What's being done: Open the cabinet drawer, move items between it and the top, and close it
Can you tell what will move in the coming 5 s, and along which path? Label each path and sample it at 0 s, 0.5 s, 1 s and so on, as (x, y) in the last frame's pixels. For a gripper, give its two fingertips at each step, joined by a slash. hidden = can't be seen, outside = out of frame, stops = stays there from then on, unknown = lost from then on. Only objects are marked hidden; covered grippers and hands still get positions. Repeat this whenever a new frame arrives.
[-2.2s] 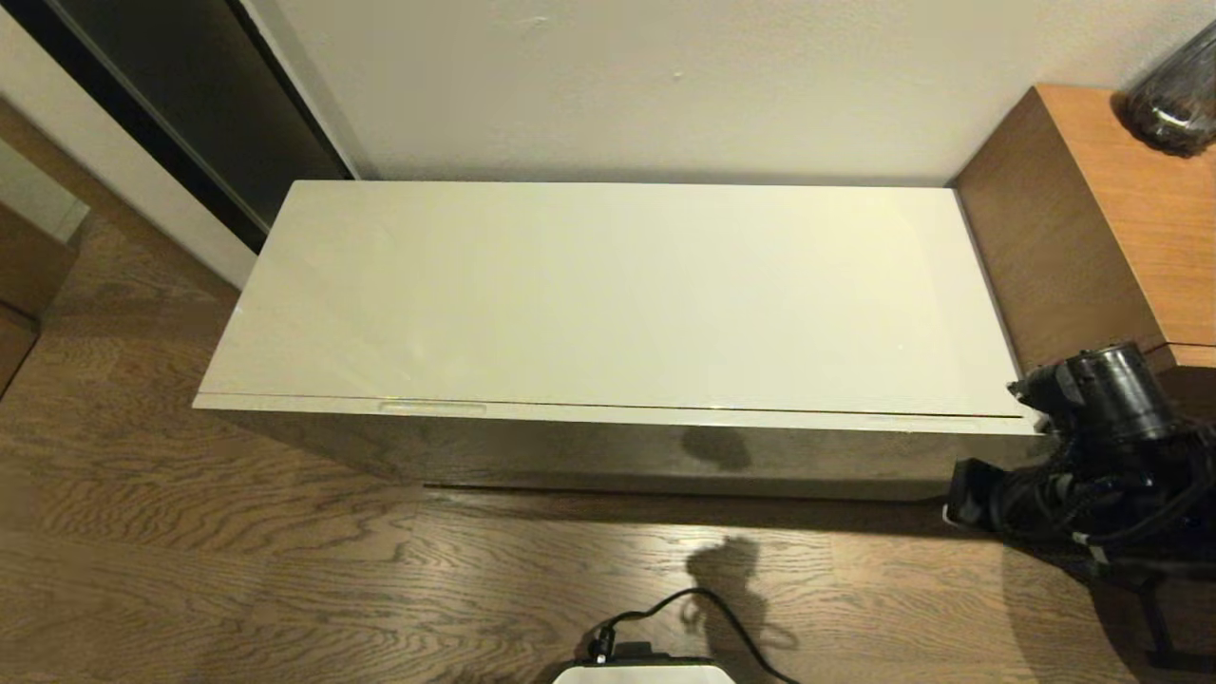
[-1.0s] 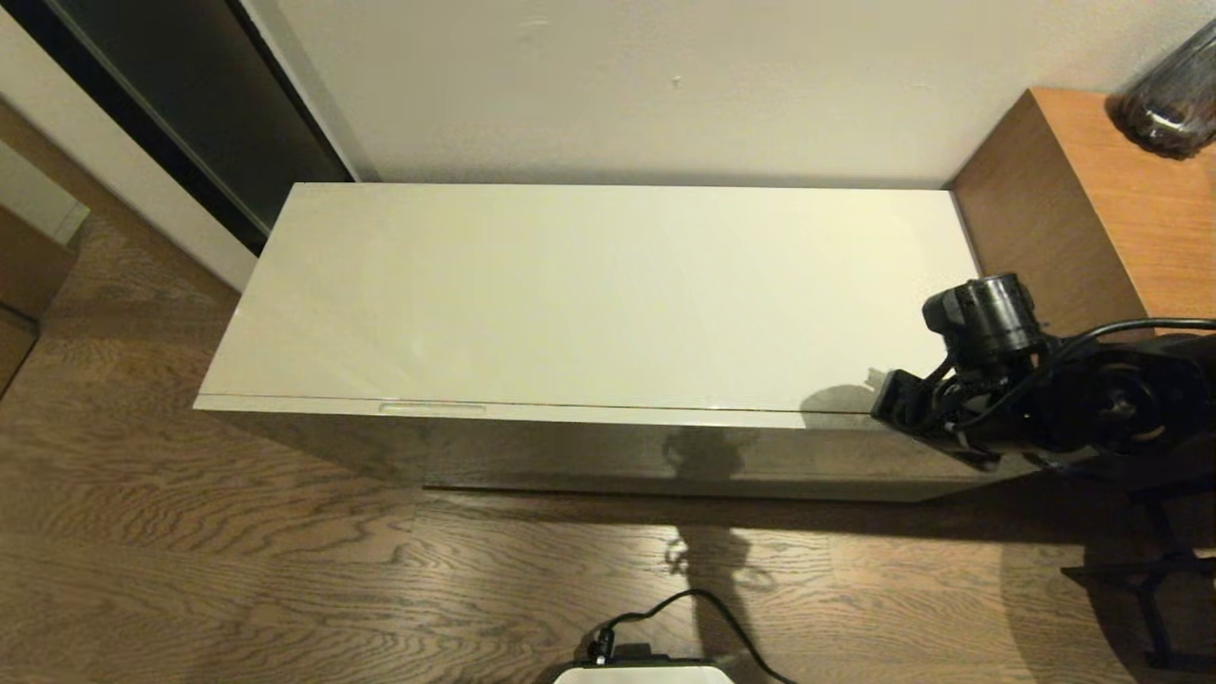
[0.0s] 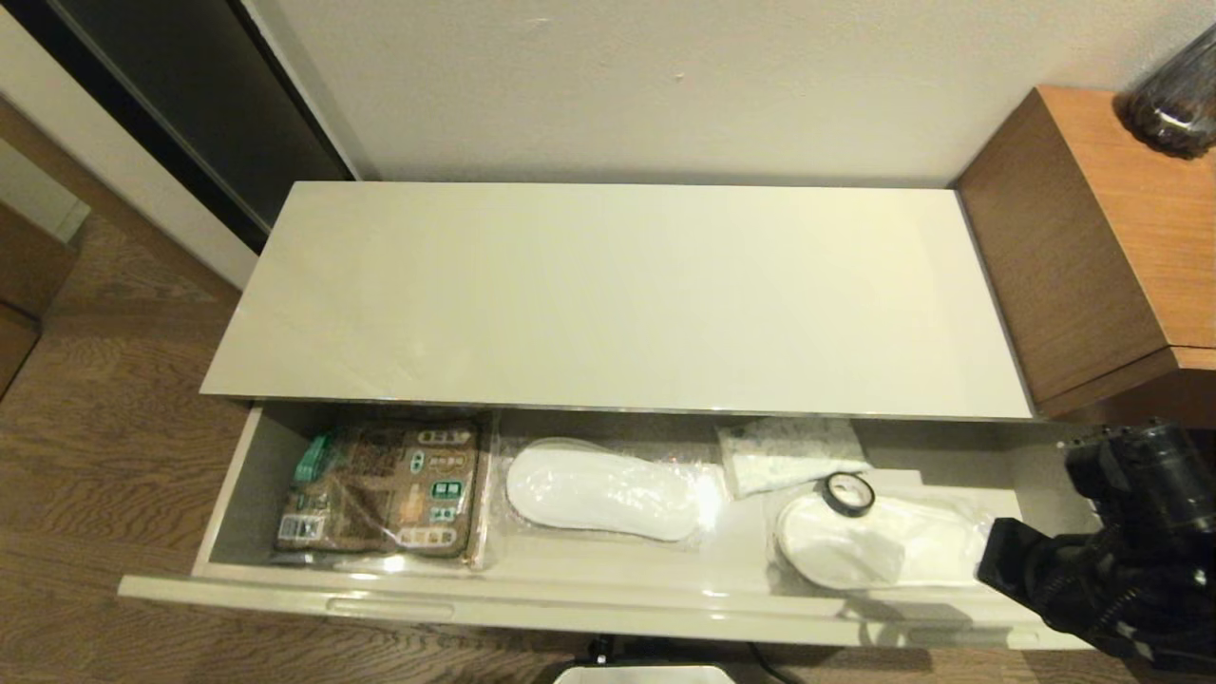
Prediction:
white cabinet drawer: (642, 524) (644, 534) (645, 544) stops
white tissue pack: (790, 452) (793, 471) (795, 489) (796, 502) stops
robot's right gripper: (970, 575)/(973, 577) (1123, 682)/outside outside outside (1054, 624)/(1057, 623) (951, 546)/(954, 546) (1005, 579)/(1009, 579) (1023, 554)/(1026, 553) (954, 537)/(957, 537) (960, 557)/(962, 555) (919, 520)/(920, 518)

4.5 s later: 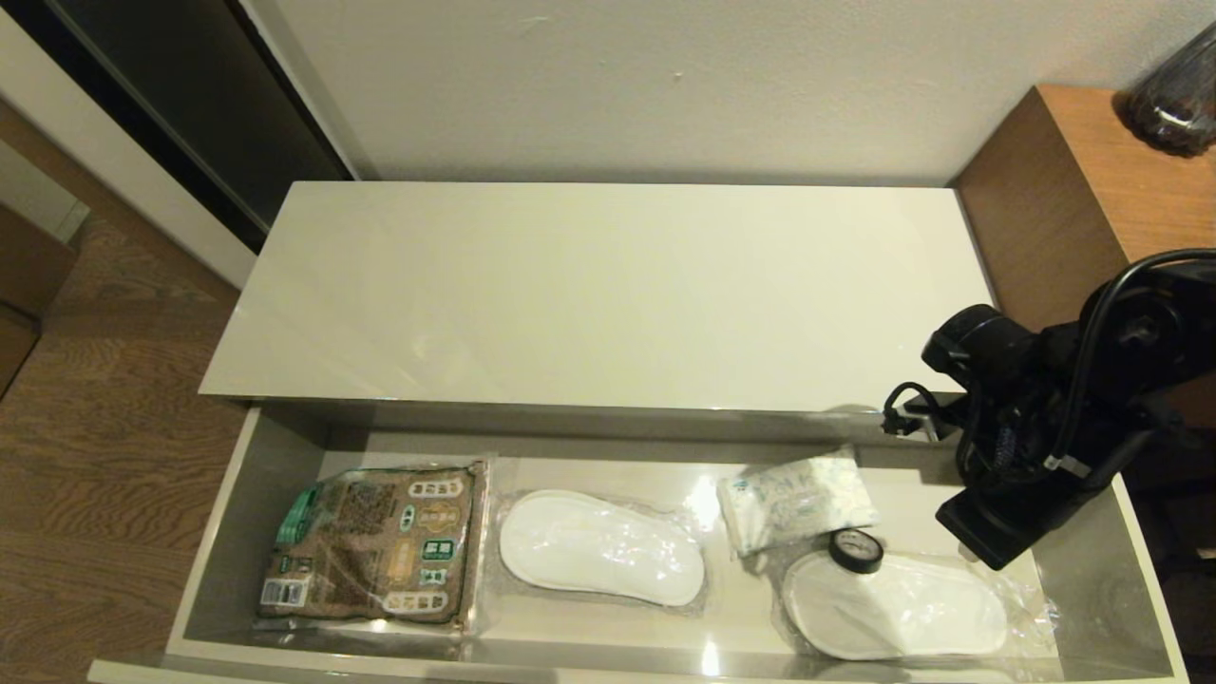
robot's right gripper: (959, 554)/(961, 553) (916, 518)/(917, 516) (841, 494)/(841, 491) (799, 478)/(798, 475) (800, 499)/(786, 453) (818, 528)/(794, 462) (829, 555)/(798, 480) (803, 540)/(776, 467) (794, 535)/(769, 463) stops

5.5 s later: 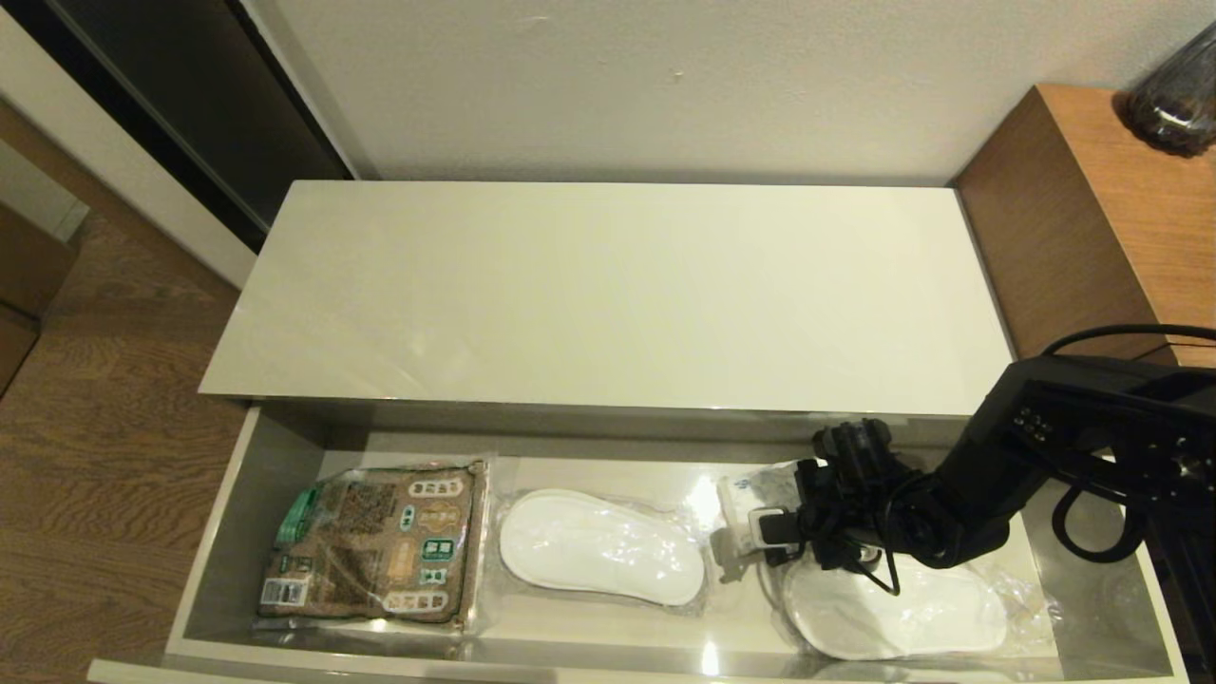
white tissue pack: (796, 502) (797, 504) (811, 501) (830, 494) (859, 489) (903, 485) (945, 445) (943, 360) (892, 312) (841, 264) (838, 260)
robot's right gripper: (797, 550)/(777, 475) (792, 535)/(783, 499) (794, 515)/(789, 492) (827, 495)/(825, 489) (872, 493)/(871, 488) (923, 491)/(922, 485) (988, 478)/(987, 472) (945, 320)/(947, 316) (885, 236)/(904, 219) (874, 262)/(925, 222) (915, 239)/(955, 208)

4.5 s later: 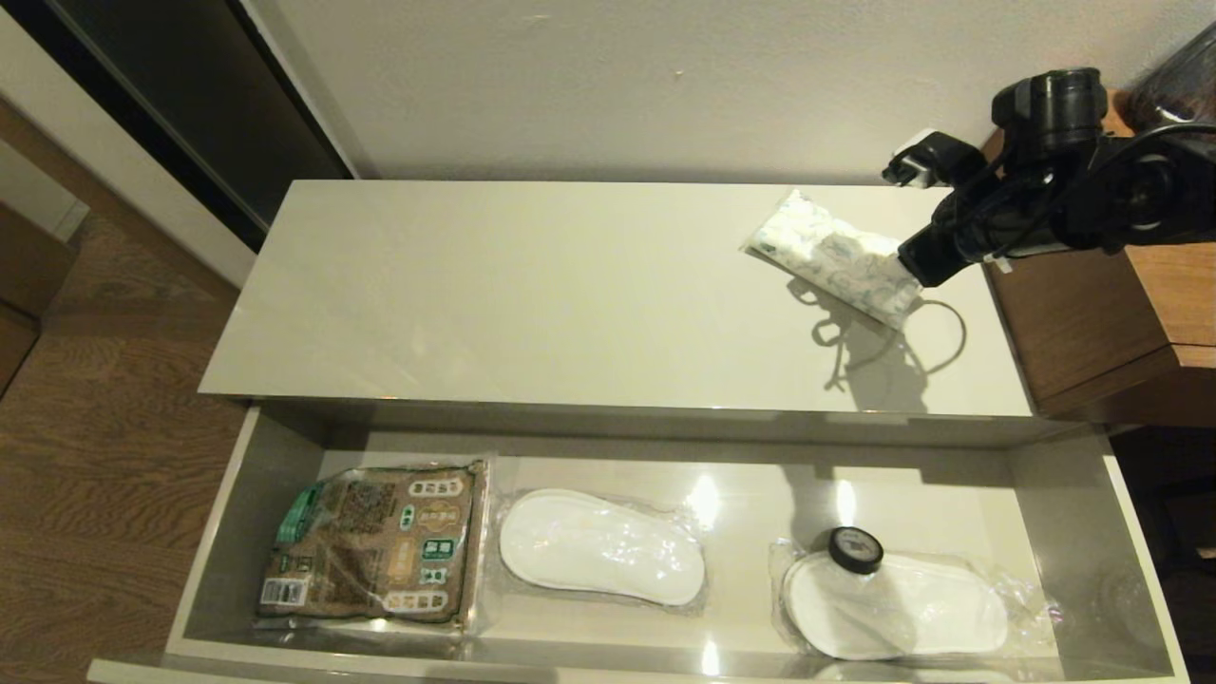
white cabinet drawer: (646, 551) (646, 551) (646, 551) (646, 551) (646, 551) (646, 551) (646, 551) (646, 551) (646, 547) (646, 499) (646, 481)
robot's right gripper: (876, 261)/(928, 220) (921, 238)/(960, 208) (1057, 398)/(1059, 396) (1107, 679)/(1109, 677) outside outside outside outside outside (922, 627)/(924, 627) (917, 560)/(919, 560)

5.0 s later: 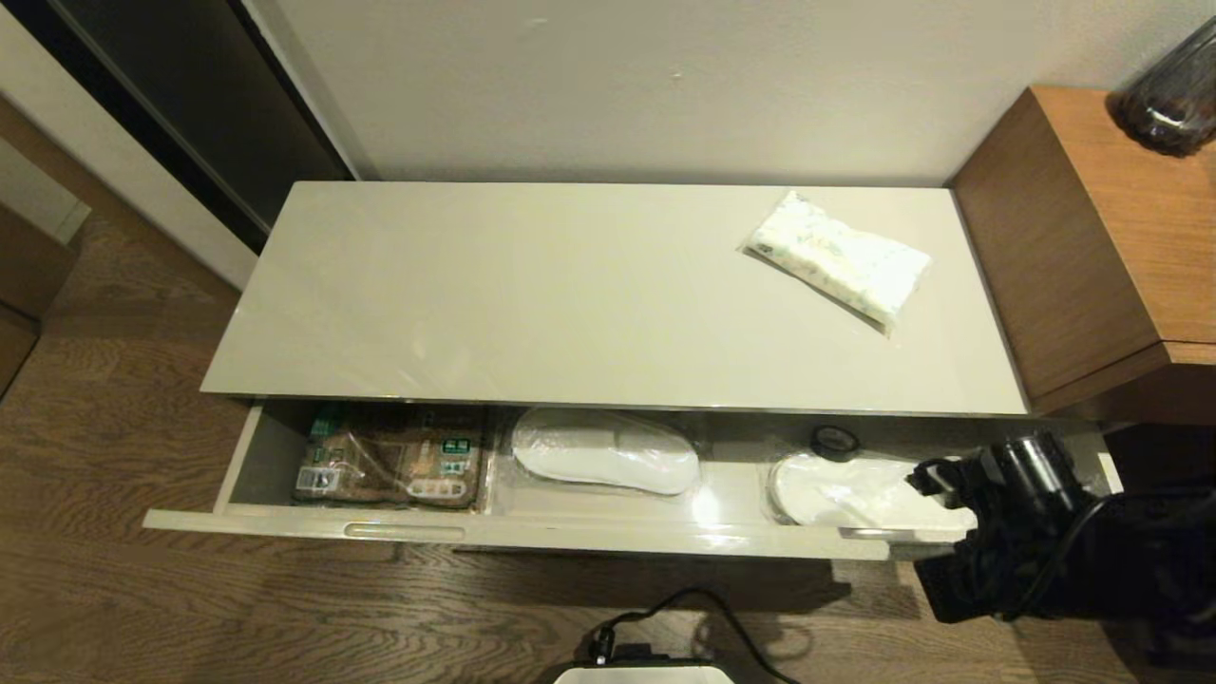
white cabinet drawer: (646, 481) (648, 456) (650, 431) stops
robot's right gripper: (917, 560)/(919, 560) (892, 454)/(894, 454) (887, 400)/(889, 399) (977, 423)/(979, 422) (1060, 397)/(1064, 397) (1122, 369)/(1126, 369) outside outside stops

